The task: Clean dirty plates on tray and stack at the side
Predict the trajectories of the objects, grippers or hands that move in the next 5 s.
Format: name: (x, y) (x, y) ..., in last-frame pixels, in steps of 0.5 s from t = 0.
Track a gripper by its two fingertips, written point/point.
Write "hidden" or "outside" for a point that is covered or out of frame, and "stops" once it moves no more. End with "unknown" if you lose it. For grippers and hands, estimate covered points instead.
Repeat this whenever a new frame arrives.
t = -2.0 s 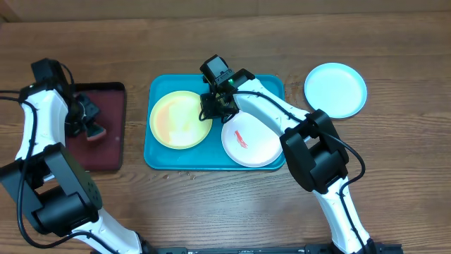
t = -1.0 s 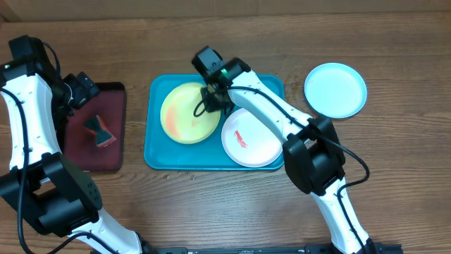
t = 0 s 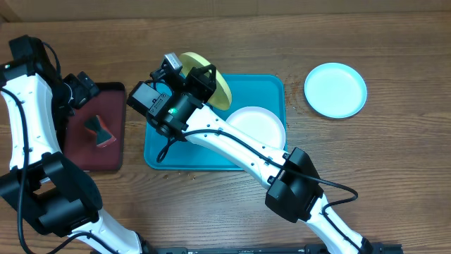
yellow plate: (205, 81) (199, 97) (285, 64) (308, 75) (331, 87) (335, 90) stops
white plate: (253, 137) (253, 137) (253, 137) (253, 137) (253, 137) (253, 137) (253, 137) (248, 137) (223, 129) (211, 124) (209, 124)
robot's right gripper: (216, 69)/(216, 69) (223, 79)/(223, 79) (322, 69)/(323, 69) (377, 79)/(377, 79) (361, 88)/(380, 97) (296, 91)/(313, 91) (265, 121)/(280, 115) (267, 126)/(274, 122) (248, 122)/(249, 122) (234, 115)/(241, 115) (235, 124)/(246, 124)

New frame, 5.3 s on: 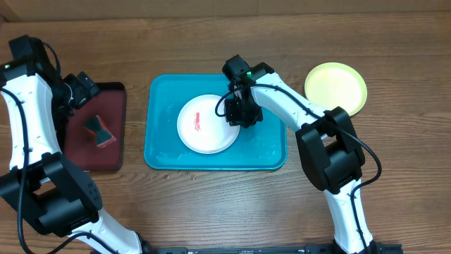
white plate: (209, 124) (203, 125) (201, 124) stops
pink and green sponge: (100, 131) (100, 131) (100, 131) (100, 131) (100, 131) (98, 130) (96, 129) (96, 128) (102, 129) (109, 131) (137, 119)
robot's left gripper: (69, 120)/(96, 95) (69, 120)/(96, 95) (68, 120)/(96, 95) (78, 119)/(103, 94) (84, 131)/(100, 115) (94, 139)/(106, 127) (100, 136)/(100, 136) (95, 132)/(95, 132) (90, 126)/(90, 126) (108, 128)/(108, 128) (142, 112)/(142, 112)
robot's right gripper: (233, 125)/(240, 125) (233, 125)/(233, 125) (231, 124)/(231, 124) (229, 122)/(230, 122) stops

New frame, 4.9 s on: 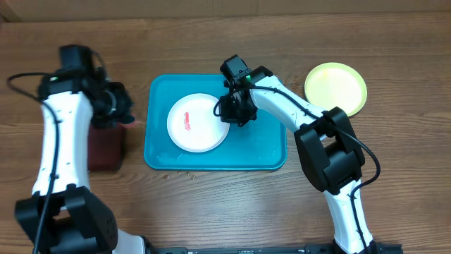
pink and green sponge: (126, 118) (183, 126) (197, 128) (197, 128) (191, 126) (181, 125) (195, 128) (190, 128) (179, 128) (172, 127) (182, 121)
robot's left gripper: (130, 112)/(130, 112) (186, 121)/(186, 121) (199, 125)/(199, 125) (192, 124)/(199, 122) (189, 123)/(189, 123) (171, 124)/(171, 124) (201, 121)/(201, 121) (177, 124)/(177, 124) (182, 114)/(183, 114) (163, 126)/(164, 126) (183, 117)/(183, 117)

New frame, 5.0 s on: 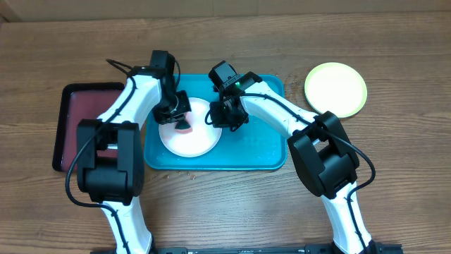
white plate: (190, 127) (191, 130) (191, 125) (191, 121) (191, 121) (191, 121) (191, 121) (191, 121) (195, 123) (200, 122) (207, 107)
pink and green sponge: (182, 121) (192, 134) (189, 130) (189, 127) (199, 130) (178, 123) (174, 124) (174, 121) (156, 124) (137, 129) (130, 133)
robot's left gripper: (183, 117)/(183, 117) (190, 132)/(190, 132) (177, 132)/(177, 132) (193, 123)/(194, 123) (199, 127)/(199, 127) (168, 118)/(168, 118) (174, 118)/(175, 118) (172, 113)/(172, 113) (162, 118)/(162, 118) (131, 123)/(131, 123) (125, 128)/(126, 128)
robot's right gripper: (222, 125)/(222, 125) (222, 126)/(222, 126) (220, 126)/(220, 126) (223, 124)/(223, 124) (223, 124)/(223, 123) (222, 123)/(223, 123) (222, 123)/(222, 123) (222, 123)/(222, 123) (223, 124)/(223, 124) (232, 112)/(232, 112) (228, 93)/(228, 93)

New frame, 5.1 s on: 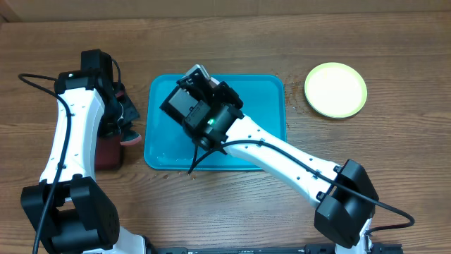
white plate: (208, 104) (213, 97) (216, 94) (214, 97) (211, 104) (214, 106) (246, 91) (278, 76) (306, 65) (318, 71) (330, 77)
robot's right gripper: (229, 90)/(229, 90) (231, 83)/(232, 82) (223, 89)/(223, 89) (240, 82)/(240, 82) (237, 80)/(237, 80) (237, 86)/(237, 86) (235, 88)/(235, 88) (287, 79)/(287, 79) (356, 71)/(356, 71) (372, 81)/(372, 81) (367, 88)/(370, 90)

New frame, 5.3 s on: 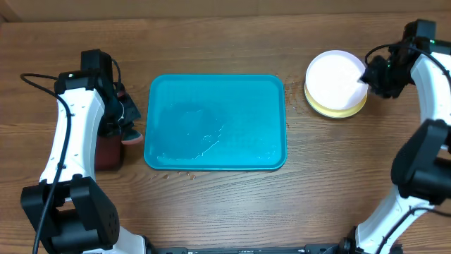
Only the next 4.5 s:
white plate: (337, 80) (337, 80) (337, 80) (337, 80) (336, 82) (336, 87) (336, 92) stops
pink and green sponge: (129, 133) (114, 135) (105, 135) (105, 135) (105, 134) (104, 130) (104, 126) (95, 134) (93, 137) (91, 135)
robot's left gripper: (127, 127)/(127, 127) (106, 128)/(106, 127) (101, 130)/(101, 129) (101, 130)/(101, 130) (101, 130)/(101, 130) (101, 129)/(101, 129) (99, 119)/(99, 119) (80, 133)/(95, 119) (86, 136)/(108, 115) (71, 137)/(101, 112)
robot's right gripper: (358, 80)/(369, 88) (317, 64)/(331, 67) (341, 77)/(341, 77) (335, 96)/(335, 96) (337, 111)/(337, 111) (335, 106)/(340, 107) (294, 86)/(302, 88) (257, 94)/(268, 94) (248, 102)/(265, 101) (281, 117)/(302, 115)

